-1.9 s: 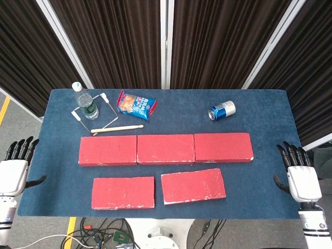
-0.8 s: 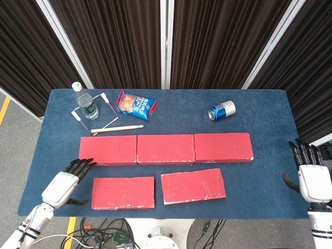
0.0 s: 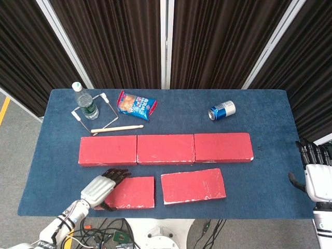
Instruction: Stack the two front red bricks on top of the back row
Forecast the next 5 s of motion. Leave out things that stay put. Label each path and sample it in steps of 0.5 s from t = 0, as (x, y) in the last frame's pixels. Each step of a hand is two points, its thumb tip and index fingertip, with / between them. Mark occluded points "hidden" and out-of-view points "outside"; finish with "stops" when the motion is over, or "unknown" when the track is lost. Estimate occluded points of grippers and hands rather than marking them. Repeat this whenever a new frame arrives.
red brick: (123, 193) (123, 193) (123, 192) (120, 188) (116, 175) (126, 156) (132, 149) (132, 145) stops
left robot hand: (115, 210)/(131, 174) (124, 212)/(142, 176) (127, 210)/(142, 174) (125, 206)/(139, 169) (123, 193)/(135, 154) (132, 172)/(146, 137) (138, 164)/(152, 131) (139, 160)/(150, 128) stops
right robot hand: (289, 173)/(296, 141) (291, 173)/(299, 142) (294, 173)/(302, 142) (295, 173)/(305, 141) (301, 170)/(314, 137) (306, 167)/(321, 135) (307, 167)/(323, 136) (308, 167)/(324, 135) (308, 168)/(324, 136) stops

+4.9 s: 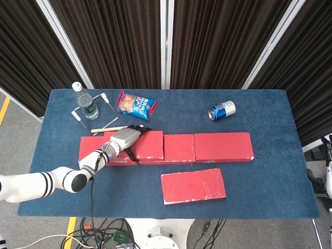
left robot hand: (139, 161)/(151, 129) (139, 162)/(152, 129) (140, 162)/(152, 130) (140, 162)/(152, 130) (139, 160)/(152, 127) (109, 151)/(117, 114) (70, 159)/(69, 119) (55, 172)/(49, 133) (51, 178)/(45, 139) (49, 180)/(42, 141) (47, 181)/(41, 142)
right robot hand: (307, 169)/(322, 137) (307, 169)/(322, 137) (308, 169)/(322, 137) (308, 169)/(323, 137) (308, 169)/(322, 137) (287, 176)/(295, 140) (249, 194)/(238, 159) (224, 204)/(203, 173) (215, 203)/(193, 171) (209, 201)/(187, 169) (204, 201)/(185, 170)

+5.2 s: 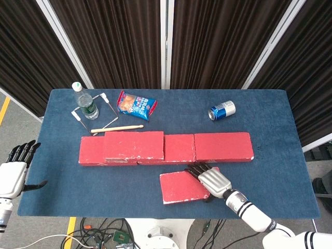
red brick: (192, 185) (192, 185) (191, 185) (206, 165) (209, 148) (198, 144) (195, 144) (195, 145) (193, 146) stops
left robot hand: (47, 181)/(40, 143) (48, 181)/(41, 143) (47, 182)/(40, 143) (49, 183)/(42, 144) (50, 183)/(42, 144) (51, 184)/(45, 145) (54, 185)/(48, 147) stops
right robot hand: (203, 201)/(185, 170) (203, 201)/(185, 169) (202, 201)/(185, 169) (217, 183)/(203, 147) (220, 165)/(206, 130) (208, 159)/(193, 127) (206, 158)/(190, 127) (205, 159)/(190, 127) (204, 159)/(188, 128) stops

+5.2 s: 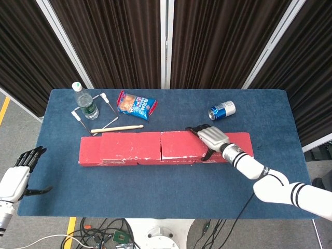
right robot hand: (201, 159)/(185, 129) (202, 159)/(186, 128) (201, 159)/(184, 128) (199, 159)/(183, 128) (198, 159)/(183, 128) (197, 159)/(182, 128) (198, 160)/(183, 128) (211, 159)/(196, 124) (230, 149)/(219, 115) (232, 142)/(223, 109) (224, 141)/(216, 108)

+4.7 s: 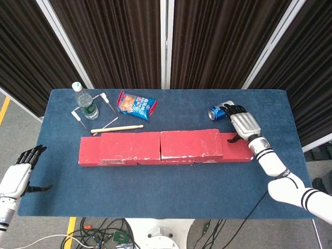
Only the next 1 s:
right robot hand: (227, 141)/(220, 107) (222, 141)/(213, 108) (221, 141)/(212, 108)

